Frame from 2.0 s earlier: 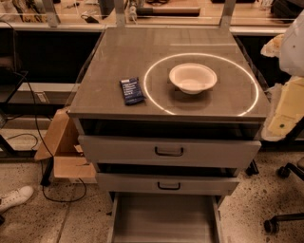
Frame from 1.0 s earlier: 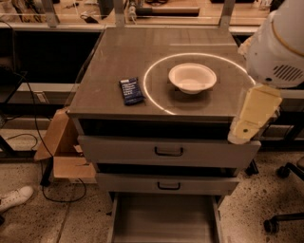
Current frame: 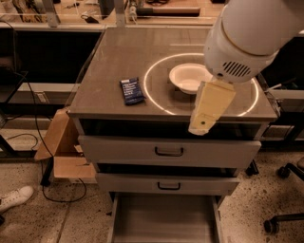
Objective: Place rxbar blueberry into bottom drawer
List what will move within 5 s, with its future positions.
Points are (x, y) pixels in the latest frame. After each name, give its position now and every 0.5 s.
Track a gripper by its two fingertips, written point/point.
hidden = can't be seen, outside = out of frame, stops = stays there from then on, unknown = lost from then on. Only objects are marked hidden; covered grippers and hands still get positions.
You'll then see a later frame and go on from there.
gripper with yellow fingers: (196, 132)/(210, 50) (172, 123)/(189, 49) (156, 117)/(174, 47) (149, 114)/(166, 49) (144, 115)/(160, 52) (140, 115)/(157, 54) (130, 111)/(154, 55) (125, 111)/(156, 54) (120, 111)/(157, 54) (119, 108)/(158, 56) (118, 106)/(158, 57)

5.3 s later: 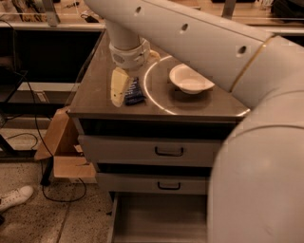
dark blue RXBAR blueberry bar: (132, 91) (132, 91) (132, 91) (132, 91) (132, 91) (132, 91) (132, 91) (132, 91) (132, 92) (129, 93) (124, 95)
gripper with yellow fingers: (117, 104)/(158, 58) (117, 102)/(159, 58) (118, 103)/(160, 61) (120, 106)/(160, 66) (119, 108)/(159, 70) (117, 107)/(156, 70) (116, 109)/(152, 72) (119, 109)/(149, 77) (122, 106)/(145, 82) (124, 103)/(137, 87) (124, 103)/(131, 91)

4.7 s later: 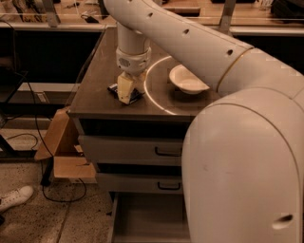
dark blue RXBAR blueberry bar: (125, 93) (123, 96) (123, 96) (124, 95) (125, 94) (127, 95) (130, 96) (139, 111) (148, 134) (148, 146) (147, 161)
gripper with yellow fingers: (125, 102)/(132, 90) (123, 104)/(130, 92) (123, 105)/(130, 93) (125, 105)/(131, 93) (126, 106)/(133, 94) (128, 108)/(135, 95) (131, 111)/(137, 97) (139, 126)/(146, 112) (148, 151)/(154, 135) (147, 163)/(154, 147) (146, 179)/(153, 162)

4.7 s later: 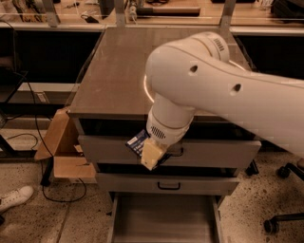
dark blue RXBAR blueberry bar: (148, 149) (147, 167) (148, 176) (150, 183) (154, 194) (153, 202) (153, 207) (152, 218) (152, 223) (152, 228) (150, 230)
gripper with yellow fingers: (147, 167)/(154, 150) (145, 185)/(152, 168) (146, 193)/(152, 177) (147, 199)/(154, 184) (151, 211)/(157, 196) (149, 218)/(155, 204) (148, 223)/(154, 208) (147, 232)/(152, 218) (146, 236)/(152, 223) (147, 239)/(152, 227) (146, 239)/(150, 228)

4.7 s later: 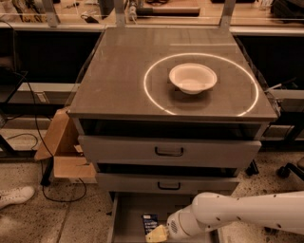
dark blue RXBAR blueberry bar: (152, 230) (150, 230) (148, 230) (146, 230) (145, 231) stops
gripper with yellow fingers: (147, 240)/(152, 228) (145, 239)/(150, 228) (144, 238)/(148, 228) (142, 238)/(146, 228) (141, 239)/(145, 229) (139, 238)/(144, 229) (138, 238)/(143, 229) stops

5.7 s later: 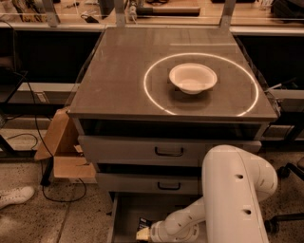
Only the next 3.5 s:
dark blue RXBAR blueberry bar: (144, 231) (145, 231) (145, 231) (146, 232) (147, 235) (148, 235) (152, 236) (152, 236)
gripper with yellow fingers: (137, 236)/(144, 230) (138, 237)/(145, 231) (139, 237)/(146, 231) (140, 238)/(147, 232) (141, 240)/(148, 234) (142, 240)/(150, 234) (144, 241)/(157, 234) (139, 240)/(166, 229)

